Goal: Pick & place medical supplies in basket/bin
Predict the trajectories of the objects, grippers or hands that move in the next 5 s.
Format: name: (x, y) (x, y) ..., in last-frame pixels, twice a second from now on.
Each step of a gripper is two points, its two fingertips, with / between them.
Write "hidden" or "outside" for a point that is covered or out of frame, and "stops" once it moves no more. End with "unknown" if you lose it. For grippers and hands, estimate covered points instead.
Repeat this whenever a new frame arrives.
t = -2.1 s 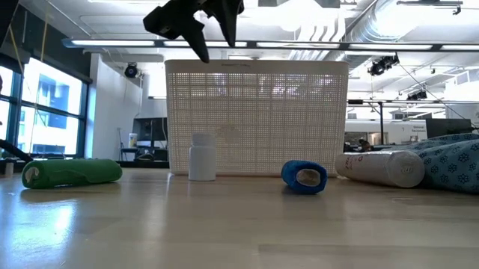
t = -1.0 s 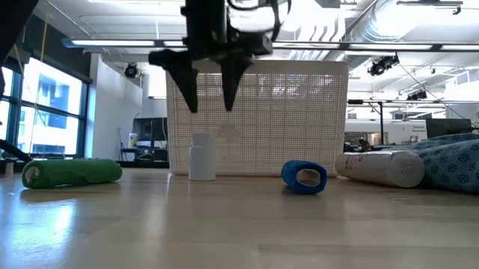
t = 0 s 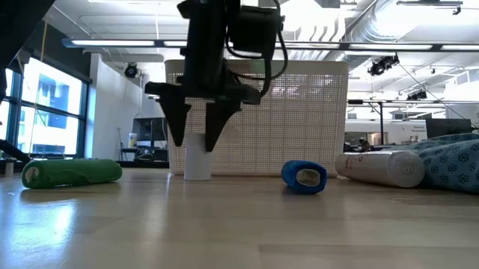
small white pill bottle: (198, 157) (198, 157) (201, 157) (211, 150) (232, 120) (248, 90) (248, 91) (244, 85) (239, 70) (235, 27) hidden
robot's left gripper: (178, 146)/(208, 152) (185, 148)/(215, 152) (189, 149)/(208, 151) (189, 145)/(206, 145) (215, 113)/(232, 106) (226, 87)/(240, 76) (227, 90)/(239, 79) (225, 89)/(236, 78) (216, 70)/(222, 52) (213, 26)/(215, 6) (223, 56)/(229, 49)
robot's right gripper: outside outside outside outside outside outside outside outside (385, 44)/(386, 69) outside/(354, 20) outside

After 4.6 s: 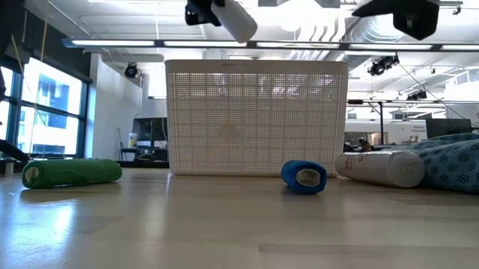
robot's left gripper: (218, 26)/(221, 10) (219, 68)/(226, 62) (198, 115)/(204, 113) (199, 120)/(202, 119) (203, 115)/(205, 116) (211, 109)/(213, 109) (211, 126)/(211, 126) (226, 92)/(227, 92) (206, 60)/(207, 60) (188, 51)/(190, 50) (180, 52)/(180, 51)
robot's right gripper: outside/(353, 14) outside outside outside outside outside outside (279, 15)/(285, 27) (253, 67)/(261, 77) (247, 100)/(264, 111) (246, 118)/(264, 128)

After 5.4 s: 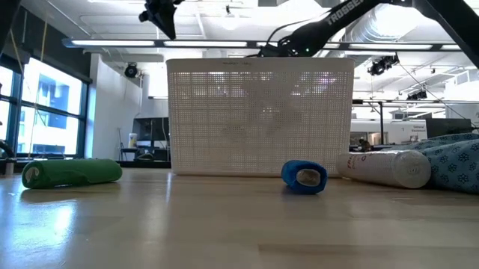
robot's left gripper: (174, 39)/(175, 39) (167, 30)/(168, 29) (165, 27)/(166, 26) stops
robot's right gripper: (248, 125)/(266, 134) (246, 136)/(264, 144) (239, 143)/(257, 153) (235, 147)/(253, 159) (221, 134)/(237, 152) (229, 134)/(238, 140) (228, 142)/(234, 145) (230, 145)/(235, 145) (235, 145)/(242, 145) (228, 140)/(232, 144) (241, 113)/(249, 117)

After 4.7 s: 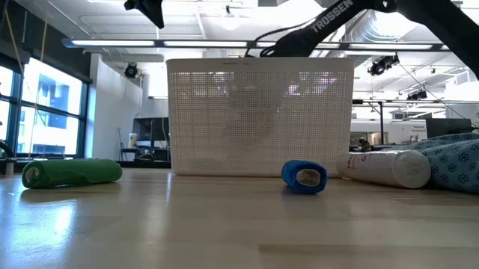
robot's left gripper: (162, 29)/(164, 28) (162, 29)/(164, 28) (177, 17)/(179, 15) outside outside outside outside outside outside outside outside
robot's right gripper: (239, 146)/(243, 150) (251, 82)/(260, 89) outside/(302, 13) (308, 16)/(321, 42) (294, 69)/(313, 85) (293, 67)/(311, 84) (323, 52)/(345, 73) (357, 121)/(387, 125) (362, 162)/(390, 162) (378, 168)/(400, 170) (369, 162)/(382, 165)

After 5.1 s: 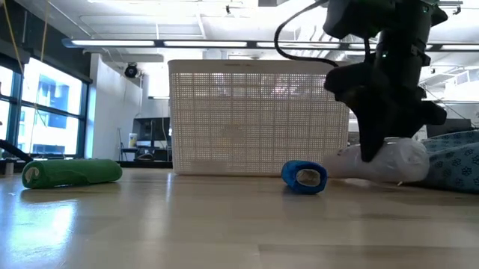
white plastic-wrapped roll with red print: (376, 161) (326, 44) (285, 13) (274, 26) hidden hidden hidden hidden hidden hidden hidden
robot's left gripper: outside outside outside outside outside outside outside (186, 4)/(187, 3) (180, 11)/(181, 9) (174, 15)/(175, 13) (174, 16)/(174, 14)
robot's right gripper: (367, 161)/(381, 165) (313, 41)/(325, 59) outside (264, 18)/(272, 27) (276, 72)/(285, 77) (273, 105)/(282, 109) (277, 120)/(287, 123) (276, 120)/(287, 123) (269, 126)/(279, 129) (266, 144)/(277, 147) (261, 150)/(272, 154)

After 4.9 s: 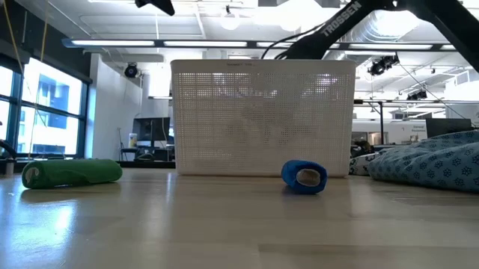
robot's left gripper: (174, 16)/(174, 14) (174, 16)/(175, 14) (174, 16)/(175, 14) (174, 18)/(175, 16) (174, 17)/(175, 15) (179, 9)/(179, 6) (155, 24)/(156, 22) (132, 37)/(134, 35) (109, 40)/(118, 35) (71, 49)/(97, 39) (51, 78)/(80, 67)
robot's right gripper: (262, 151)/(273, 154) (259, 151)/(270, 155) (257, 152)/(267, 156) (251, 148)/(267, 155) (249, 100)/(265, 110) (258, 53)/(274, 65) (260, 11)/(276, 31) outside outside outside outside

